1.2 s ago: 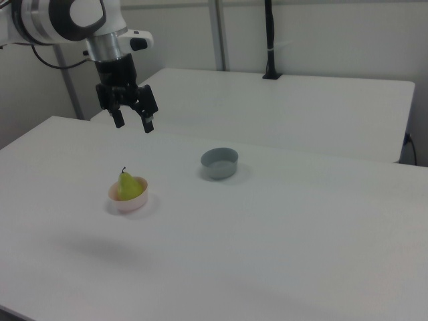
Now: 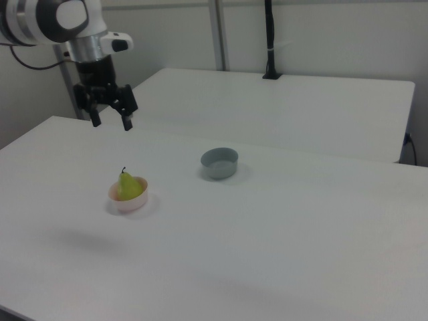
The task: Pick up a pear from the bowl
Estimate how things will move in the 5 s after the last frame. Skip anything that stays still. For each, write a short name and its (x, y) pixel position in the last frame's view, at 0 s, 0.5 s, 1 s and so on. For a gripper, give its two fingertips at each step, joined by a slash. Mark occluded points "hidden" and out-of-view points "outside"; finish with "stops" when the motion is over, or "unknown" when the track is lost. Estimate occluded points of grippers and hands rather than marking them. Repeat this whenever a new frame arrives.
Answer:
green pear: (129, 189) (129, 189) (129, 189) (129, 189) (129, 189) (129, 189) (129, 189) (129, 189) (129, 188) (137, 184) (152, 175)
gripper: (129, 129)/(101, 126) (108, 131)/(78, 130) (124, 162)/(96, 160) (136, 177)/(109, 177) (140, 184)/(114, 184) (142, 188)/(116, 188) (142, 190)/(117, 191) (141, 191)/(118, 192) (140, 191)/(118, 192) (139, 185)/(117, 186) (133, 163)/(110, 164)

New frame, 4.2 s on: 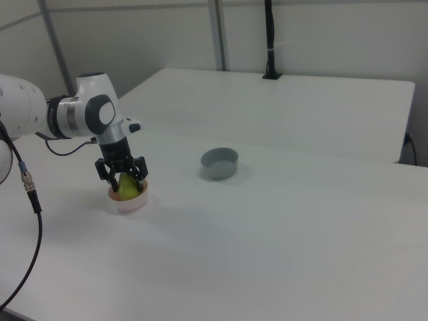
green pear: (129, 188) (144, 179) (160, 171) (175, 162) (189, 175) (204, 188) (212, 198) (215, 204) stops
gripper: (140, 191)/(118, 191) (137, 176)/(115, 177) (136, 158)/(113, 159) (186, 165)/(162, 166) (207, 171)/(182, 172) (218, 192)/(194, 191) (226, 205)/(202, 204) (228, 207)/(204, 206) (229, 206)/(202, 205) (227, 184)/(198, 184) (179, 146)/(152, 144)

